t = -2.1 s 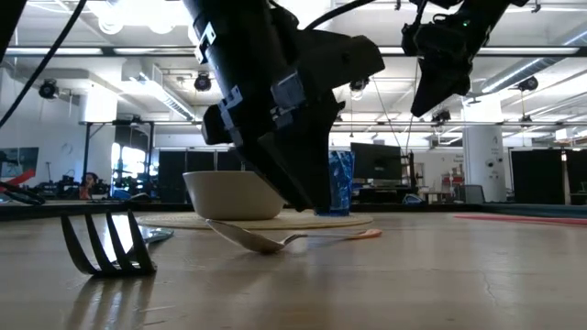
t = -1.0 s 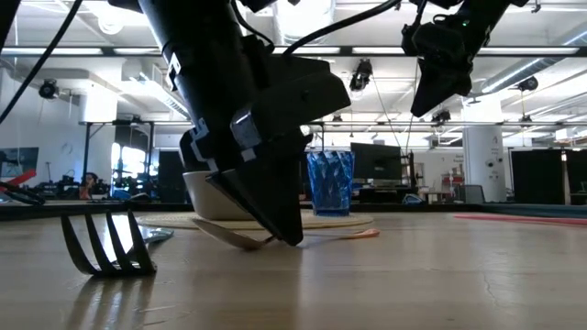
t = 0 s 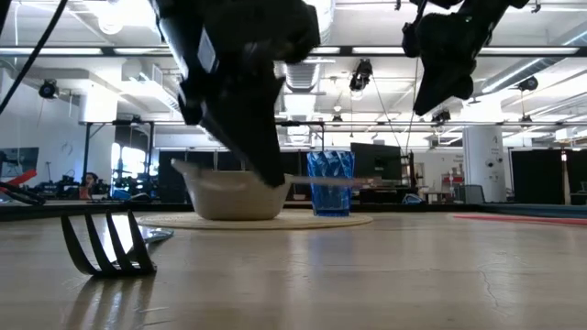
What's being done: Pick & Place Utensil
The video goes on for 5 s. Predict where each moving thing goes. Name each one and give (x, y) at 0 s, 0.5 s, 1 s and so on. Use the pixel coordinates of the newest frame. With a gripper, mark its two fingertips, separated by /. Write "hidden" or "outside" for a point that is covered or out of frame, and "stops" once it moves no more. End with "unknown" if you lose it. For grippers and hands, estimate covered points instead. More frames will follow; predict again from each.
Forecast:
metal spoon with orange handle: (273, 178) (253, 135) (233, 93) (225, 84) (226, 94) (238, 100) (256, 91) (260, 87) stops
robot's left gripper: (277, 175)/(277, 175) (251, 78)/(251, 78) (234, 68)/(234, 68) (225, 81)/(225, 81) (226, 94)/(226, 94) (243, 102)/(243, 102) (255, 93)/(255, 93) (258, 90)/(258, 90) stops
robot's right gripper: (417, 111)/(418, 113) (424, 81)/(424, 85) (405, 35)/(404, 41) (369, 7)/(369, 12) (347, 7)/(349, 16) (327, 28)/(330, 37) (295, 50)/(302, 59) (276, 62)/(285, 72) (270, 73)/(279, 81) (273, 73)/(274, 74) (274, 74)/(274, 74)

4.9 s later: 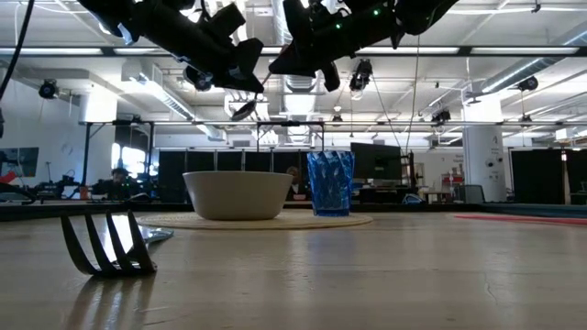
metal spoon with orange handle: (260, 87) (269, 95) (267, 97) (266, 99) (258, 107) (242, 123) (237, 139) (238, 153) (242, 164) hidden hidden
robot's left gripper: (260, 87)/(260, 87) (261, 87)/(265, 87) (236, 70)/(243, 69) (208, 70)/(213, 66) (204, 73)/(208, 67) (202, 76)/(205, 71) stops
robot's right gripper: (274, 74)/(274, 74) (276, 80)/(276, 80) (283, 83)/(283, 83) (285, 63)/(285, 63) (260, 94)/(260, 94) (244, 101)/(244, 101) (240, 120)/(240, 120) (238, 136)/(238, 136) (239, 148)/(239, 148) (244, 149)/(244, 149) (243, 162)/(243, 162)

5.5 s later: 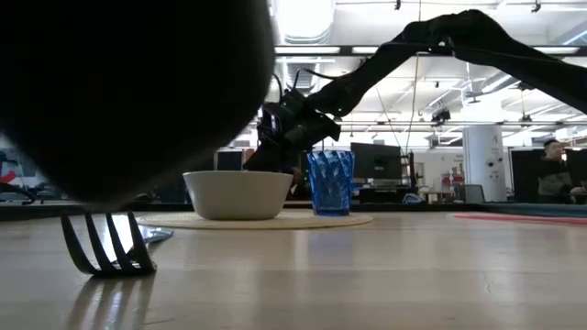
robot's right gripper: (243, 167)/(243, 167) (244, 168)/(244, 168) (243, 165)/(244, 169) (243, 162)/(245, 168) (243, 156)/(246, 165) (245, 157)/(248, 165) (247, 157)/(250, 166) (248, 155)/(252, 165) (252, 151)/(255, 162) (254, 148)/(258, 158) (277, 91)/(278, 101)

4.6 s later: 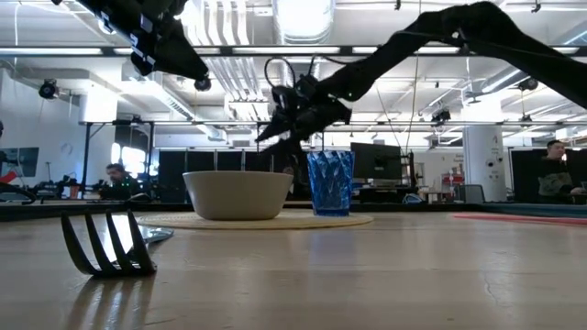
metal fork with blue handle: (118, 246) (118, 246) (118, 246) (118, 246) (118, 246) (118, 246) (118, 246) (118, 248) (126, 247) (154, 201) (186, 129)
robot's left gripper: (202, 76)/(205, 71) (203, 75)/(206, 67) (211, 51)/(208, 43) (203, 47)/(188, 37) (192, 49)/(158, 37) (183, 137)/(126, 134) (176, 223)/(116, 234) (152, 252)/(100, 265) (122, 260)/(119, 260) (119, 206)/(118, 206) (189, 119)/(189, 119)
robot's right gripper: (255, 140)/(258, 151) (286, 85)/(287, 94) (323, 59)/(322, 67) (357, 56)/(356, 64) (366, 46)/(365, 54) (391, 48)/(389, 58) (399, 47)/(398, 57) (396, 44)/(395, 53) (396, 43)/(394, 54) (405, 36)/(403, 45) (401, 37)/(398, 47)

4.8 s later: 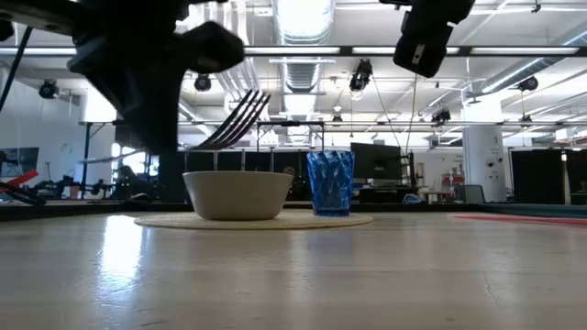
metal fork with blue handle: (178, 139) (199, 113) (215, 110) (216, 125) (218, 139) (219, 159) (223, 159) (224, 173) (225, 185) stops
robot's left gripper: (162, 152)/(162, 152) (194, 104)/(194, 104) (212, 112)/(212, 112) (210, 123)/(210, 123) (217, 142)/(217, 142) (219, 157)/(219, 157) (226, 160)/(226, 160) (226, 173)/(226, 173) (220, 183)/(220, 183) (220, 188)/(219, 188) (220, 192)/(217, 193)
robot's right gripper: (409, 34)/(406, 43) (387, 43)/(385, 51) (381, 52)/(380, 58) (383, 51)/(382, 56) (386, 27)/(385, 32) (391, 25)/(390, 30) (395, 44)/(394, 49) stops

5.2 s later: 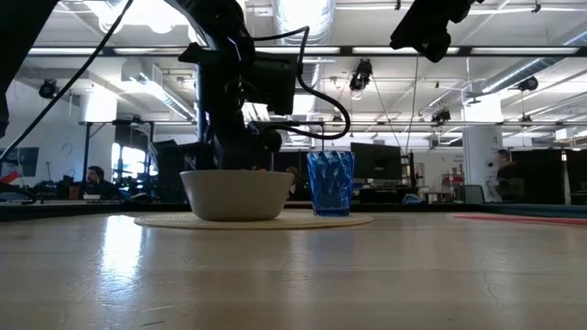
robot's left gripper: (222, 192)/(214, 194) (226, 188)/(211, 192) (234, 167)/(220, 172) (228, 147)/(216, 150) (242, 98)/(233, 98) (246, 75)/(241, 73) (263, 51)/(258, 46) (260, 58)/(255, 51) (259, 63)/(253, 56) stops
robot's right gripper: (394, 42)/(393, 46) (394, 41)/(393, 46) (395, 41)/(394, 46) (411, 55)/(411, 60) (443, 85)/(443, 89) (475, 117)/(477, 120) (511, 157)/(513, 158) (495, 167)/(498, 167) (484, 169)/(493, 169) (483, 189)/(494, 188) (491, 201)/(502, 201)

